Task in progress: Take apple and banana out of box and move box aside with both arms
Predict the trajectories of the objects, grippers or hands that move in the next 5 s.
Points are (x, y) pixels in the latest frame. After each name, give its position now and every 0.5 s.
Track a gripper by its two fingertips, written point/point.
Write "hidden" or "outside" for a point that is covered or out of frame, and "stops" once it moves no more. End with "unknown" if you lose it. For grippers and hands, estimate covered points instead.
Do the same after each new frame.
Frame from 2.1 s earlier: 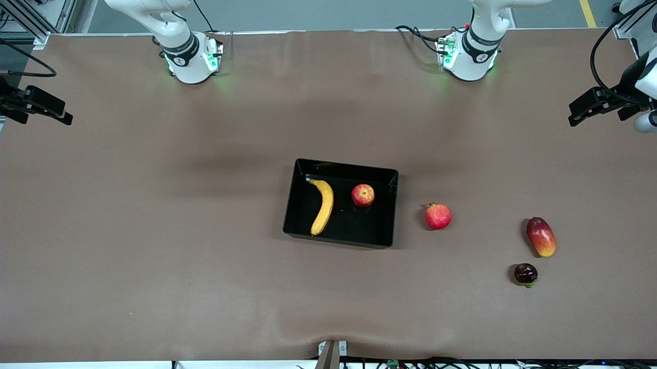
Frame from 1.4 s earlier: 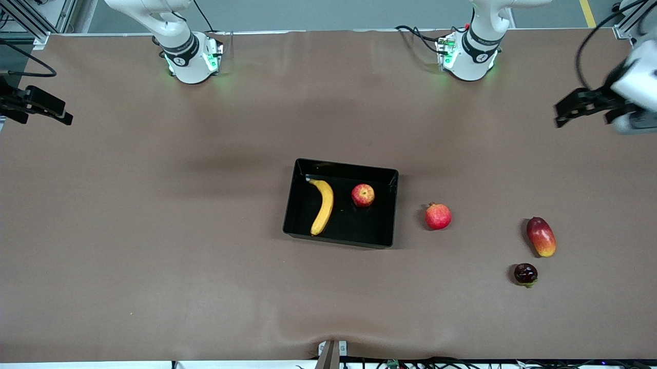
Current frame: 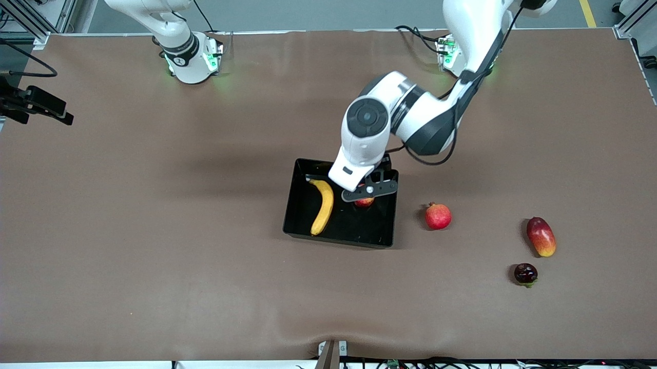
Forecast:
red apple: (362, 195) (363, 195) (364, 195) (373, 198) (422, 207) (518, 208) (524, 217) (512, 229) (500, 240) stops
robot's left gripper: (344, 179)/(375, 173) (347, 193)/(373, 182) (349, 194)/(374, 184) (354, 200)/(374, 192) (413, 201)/(437, 192) (509, 203)/(533, 195) (513, 215)/(533, 208) (497, 225)/(516, 219) (491, 236)/(511, 231) (489, 246)/(517, 239) (438, 217)/(469, 209)

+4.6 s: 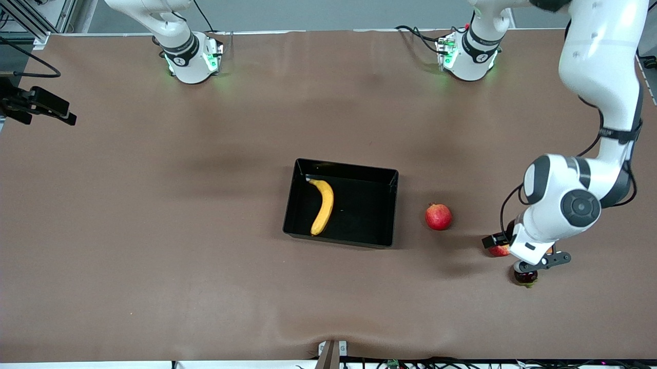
yellow banana: (324, 205) (324, 205) (324, 205) (324, 205) (326, 206) (329, 209) (362, 217) (435, 226) (474, 226) stops
robot's left gripper: (488, 244)/(517, 237) (410, 206)/(442, 199) (342, 190)/(371, 189) (320, 197)/(347, 195) (321, 197)/(345, 194) (324, 200)/(336, 199) (346, 206)/(360, 204) (438, 215)/(455, 214) (482, 216)/(496, 217) (471, 220)/(483, 222) (480, 223)/(509, 226)
robot's right gripper: (32, 120)/(74, 121) (33, 120)/(74, 121) (33, 120)/(74, 121) (33, 121)/(75, 121) (36, 122)/(77, 122) (81, 143)/(121, 139) (139, 174)/(176, 166) (186, 194)/(219, 184) (223, 194)/(253, 184) (261, 200)/(289, 193) (272, 198)/(300, 196)

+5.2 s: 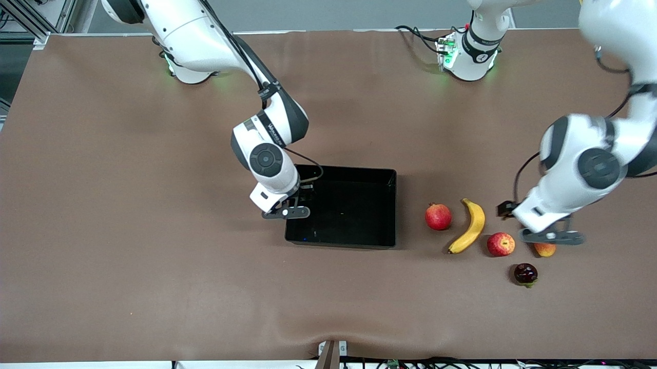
black rectangular box: (341, 206) (342, 206) (329, 213) (244, 230) (194, 233) (165, 229) (136, 225) (128, 224) stops
robot's left gripper: (503, 218)/(537, 220) (549, 200)/(593, 198) (564, 155)/(612, 151) (564, 136)/(612, 132) (567, 116)/(615, 114) (565, 117)/(613, 115) (563, 118)/(610, 116) (564, 119)/(611, 117) (567, 119)/(614, 116) (573, 118)/(620, 114) (575, 114)/(623, 111)
robot's right gripper: (281, 197)/(307, 195) (290, 198)/(300, 197) (286, 202)/(287, 202) (201, 220)/(202, 220) (102, 226)/(103, 226) (81, 215)/(82, 215) (88, 213)/(92, 213) (55, 228)/(82, 226) (66, 211)/(98, 211) (65, 164)/(100, 167) (59, 141)/(95, 144)

